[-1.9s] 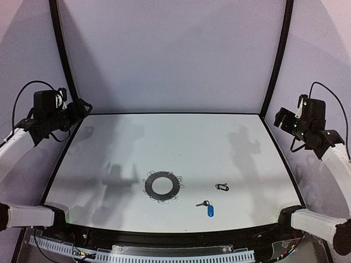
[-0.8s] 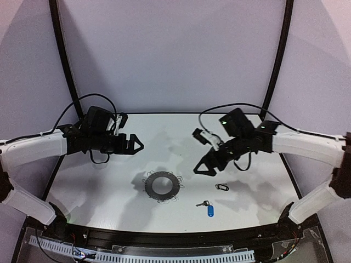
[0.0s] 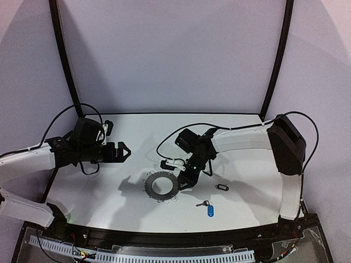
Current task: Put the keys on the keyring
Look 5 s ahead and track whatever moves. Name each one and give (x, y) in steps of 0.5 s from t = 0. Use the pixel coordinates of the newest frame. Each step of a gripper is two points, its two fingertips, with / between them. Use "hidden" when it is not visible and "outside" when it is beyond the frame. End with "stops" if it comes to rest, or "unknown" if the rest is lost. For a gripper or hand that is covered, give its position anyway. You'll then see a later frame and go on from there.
metal ring disc with keyrings: (162, 186) (163, 185) (158, 186) (166, 176) (156, 163) (154, 162) (155, 167) (159, 172) (160, 174) stops
left gripper: (131, 152)/(131, 153) (129, 152)/(129, 153) (130, 151)/(130, 153) (139, 145)/(139, 147) (152, 134)/(154, 139) (160, 138)/(161, 141) (163, 143)/(163, 146) (163, 146)/(163, 149) (161, 151)/(160, 154) stops
right gripper: (178, 185)/(179, 190) (179, 184)/(180, 187) (175, 180)/(175, 182) (168, 157)/(169, 159) (164, 142)/(164, 144) (163, 142)/(164, 144) (163, 146)/(164, 148) (166, 145)/(166, 150) (179, 134)/(175, 150) (177, 137)/(171, 155) (172, 138)/(165, 155)

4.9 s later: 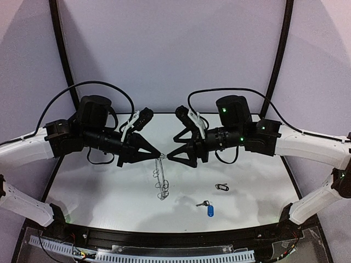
metal ring disc with keyrings: (161, 176) (165, 175) (161, 181) (155, 184) (152, 185) (149, 183) (152, 188) (148, 184) stops
left gripper: (161, 153)/(161, 156) (161, 155)/(160, 158) (156, 160)/(155, 163) (151, 165)/(150, 167) (147, 165)/(147, 168) (145, 165)/(145, 167) stops
right gripper: (173, 139)/(167, 157) (167, 136)/(158, 151) (182, 134)/(172, 149) (175, 150)/(173, 167) (192, 161)/(193, 170) (215, 184)/(217, 188) stops

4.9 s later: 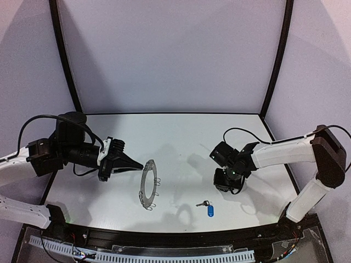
metal ring disc with keyrings: (149, 184) (146, 184) (145, 185) (151, 185) (153, 184) (156, 181) (161, 178) (163, 176) (165, 174) (166, 174) (165, 176)
key with black tag: (222, 187) (222, 186) (220, 184) (214, 169) (211, 157) (198, 156) (179, 162) (175, 160) (174, 161) stops
left gripper: (144, 166)/(143, 168) (144, 166)/(143, 169) (144, 166)/(143, 169) (147, 168)/(147, 170) (152, 165)/(151, 168) (155, 159)/(154, 162) (160, 155)/(160, 157) (164, 152)/(163, 156) stops
right gripper: (215, 185)/(217, 188) (214, 184)/(216, 186) (214, 181)/(216, 184) (215, 164)/(215, 167) (213, 150)/(213, 152) (198, 149)/(198, 152) (178, 153)/(178, 156) (175, 151)/(175, 154) (173, 152)/(174, 155) stops

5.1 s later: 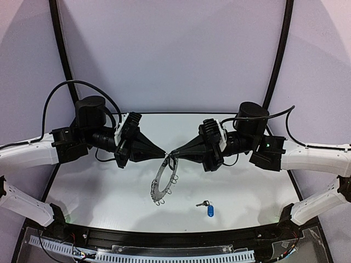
metal ring disc with keyrings: (165, 177) (165, 178) (165, 178) (165, 177) (164, 178) (163, 180) (163, 181) (164, 177) (165, 169) (167, 159) (169, 149)
key with black tag: (172, 161) (172, 161) (172, 162) (171, 163) (171, 164) (170, 164) (167, 165) (168, 160) (170, 151) (172, 141) (172, 134)
left gripper: (166, 153)/(166, 156) (166, 154)/(166, 157) (166, 155)/(165, 158) (165, 155)/(164, 158) (164, 156)/(164, 159) (164, 157)/(163, 160) (163, 158)/(162, 162) (157, 147)/(159, 156) (147, 127)/(155, 145) (142, 115)/(154, 139) (149, 122)/(161, 144)
right gripper: (171, 152)/(172, 156) (171, 152)/(172, 155) (170, 152)/(171, 156) (170, 154)/(171, 157) (170, 155)/(170, 158) (166, 154)/(167, 157) (163, 154)/(163, 157) (163, 149)/(163, 152) (164, 140)/(164, 144) (166, 130)/(166, 134) (166, 122)/(166, 125)

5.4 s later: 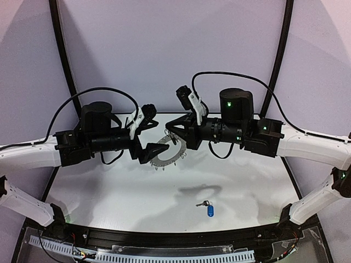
metal ring disc with keyrings: (168, 150) (169, 149) (170, 148) (169, 144) (167, 146) (168, 155) (172, 153) (173, 142) stops
key with black tag: (172, 136) (173, 136) (173, 136) (172, 134) (169, 138) (169, 143) (176, 132) (179, 127) stops
left gripper: (159, 123)/(169, 146) (164, 126)/(171, 141) (169, 129)/(173, 137) (170, 132)/(173, 136) (171, 138)/(171, 140) (168, 144)/(169, 151) (164, 134)/(168, 153) (160, 121)/(169, 144) (161, 118)/(169, 131) (162, 115)/(169, 121) (167, 119)/(173, 125)
right gripper: (166, 124)/(166, 128) (167, 123)/(167, 126) (168, 122)/(168, 125) (167, 124)/(168, 127) (165, 130)/(166, 133) (165, 134)/(165, 138) (171, 123)/(171, 126) (174, 116)/(174, 119) stops

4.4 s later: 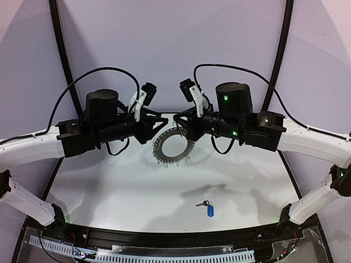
metal ring disc with keyrings: (174, 145) (173, 144) (171, 144) (170, 142) (168, 138) (166, 139) (164, 143) (164, 145) (166, 141) (170, 149) (166, 145)
key with black tag: (179, 128) (177, 128) (176, 127) (175, 127) (177, 129) (176, 133) (174, 140) (172, 140) (173, 130) (175, 134) (174, 134)
left gripper: (162, 115)/(168, 120) (167, 119)/(172, 124) (171, 123)/(176, 129) (174, 126)/(177, 132) (173, 129)/(175, 134) (172, 133)/(174, 138) (171, 139)/(173, 143) (170, 138)/(173, 144) (168, 127)/(177, 138) (171, 129)/(173, 133) (171, 131)/(172, 135)
right gripper: (173, 116)/(174, 119) (173, 117)/(173, 120) (172, 117)/(173, 120) (172, 118)/(173, 121) (174, 120)/(174, 123) (173, 123)/(174, 127) (170, 128)/(171, 132) (169, 129)/(170, 132) (169, 122)/(170, 125) stops

